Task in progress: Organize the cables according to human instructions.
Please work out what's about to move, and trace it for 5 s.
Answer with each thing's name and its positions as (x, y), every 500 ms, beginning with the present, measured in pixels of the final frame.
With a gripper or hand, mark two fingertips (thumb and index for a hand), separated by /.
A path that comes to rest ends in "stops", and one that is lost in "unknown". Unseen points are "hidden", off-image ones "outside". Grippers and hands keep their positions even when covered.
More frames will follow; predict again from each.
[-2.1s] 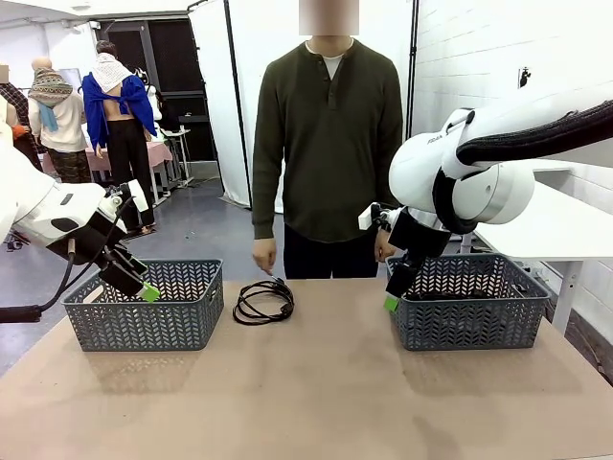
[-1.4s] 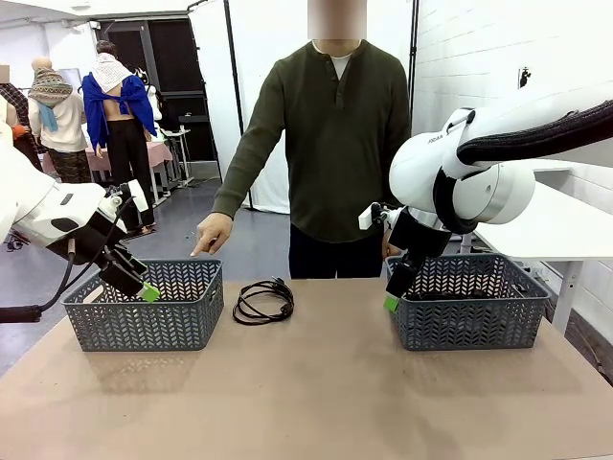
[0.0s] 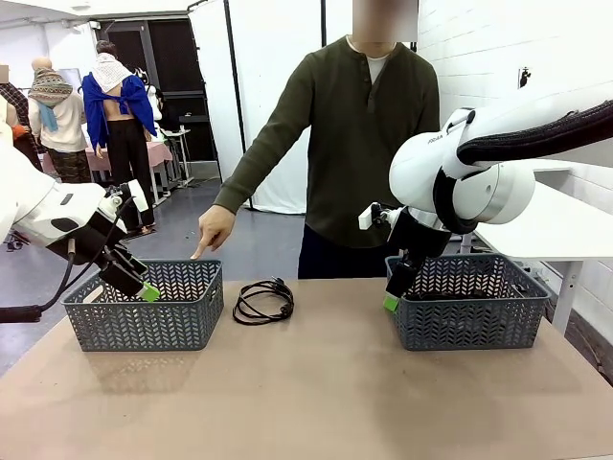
robot's left gripper: (155, 297)/(145, 273) (164, 293)/(153, 270) (205, 270)/(186, 255) (230, 263)/(206, 253) (237, 262)/(212, 253) (237, 262)/(212, 253) (239, 261)/(214, 252) (264, 256)/(233, 252) (296, 267)/(263, 265) (302, 281)/(269, 281) (303, 278)/(269, 279)

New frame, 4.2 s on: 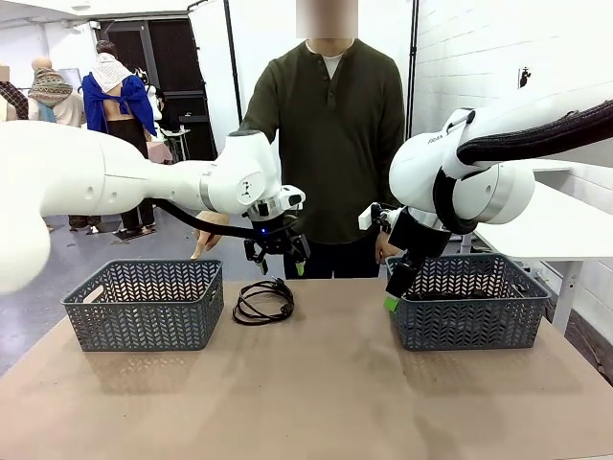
robot's left gripper: (300, 273)/(267, 272) (302, 280)/(269, 281) (303, 278)/(269, 279) (302, 278)/(268, 279) (304, 275)/(271, 279) (309, 281)/(276, 287) (311, 290)/(278, 295) (313, 293)/(280, 298) (314, 296)/(281, 300) stops

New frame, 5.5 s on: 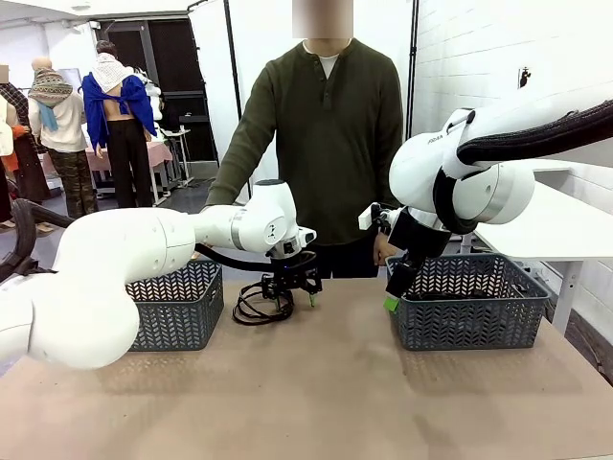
coiled black cable: (263, 302) (263, 302) (267, 302) (270, 303) (268, 292) (266, 271) (252, 249) (230, 230) (204, 228) (176, 236) (147, 245)
hand on the left: (206, 249)/(193, 259) (206, 249)/(193, 259) (206, 249)/(193, 259) (206, 249)/(193, 259) (212, 251)/(194, 257) (256, 258)/(246, 262) (281, 263)/(279, 266) stops
robot's left gripper: (314, 305)/(281, 310) (312, 307)/(285, 310) (305, 308)/(292, 309) (302, 308)/(296, 309) (300, 303)/(293, 304) (303, 272)/(297, 273) (289, 255)/(282, 254) (271, 239)/(264, 238) (241, 228)/(234, 226) (208, 242)/(202, 241) (186, 244)/(179, 244)

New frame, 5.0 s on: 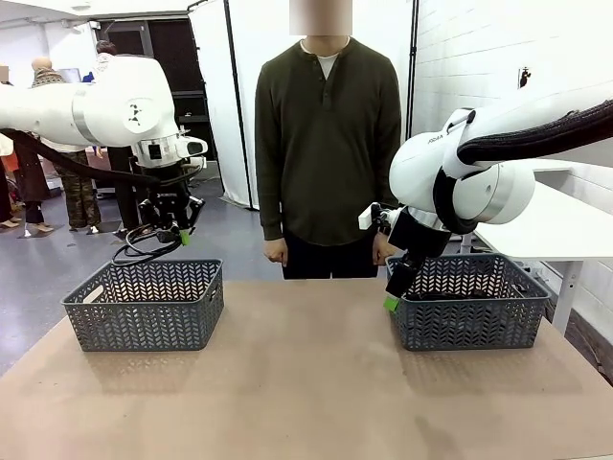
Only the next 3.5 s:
coiled black cable: (147, 245) (150, 248) (153, 250) (142, 257) (139, 266) (137, 273) (145, 297) (151, 314)
robot's left gripper: (186, 244)/(179, 244) (192, 247)/(185, 247) (192, 248)/(185, 248) (181, 254)/(174, 254) (178, 265)/(171, 265) (173, 271)/(166, 271) (175, 272)/(160, 272) (182, 264)/(151, 264)

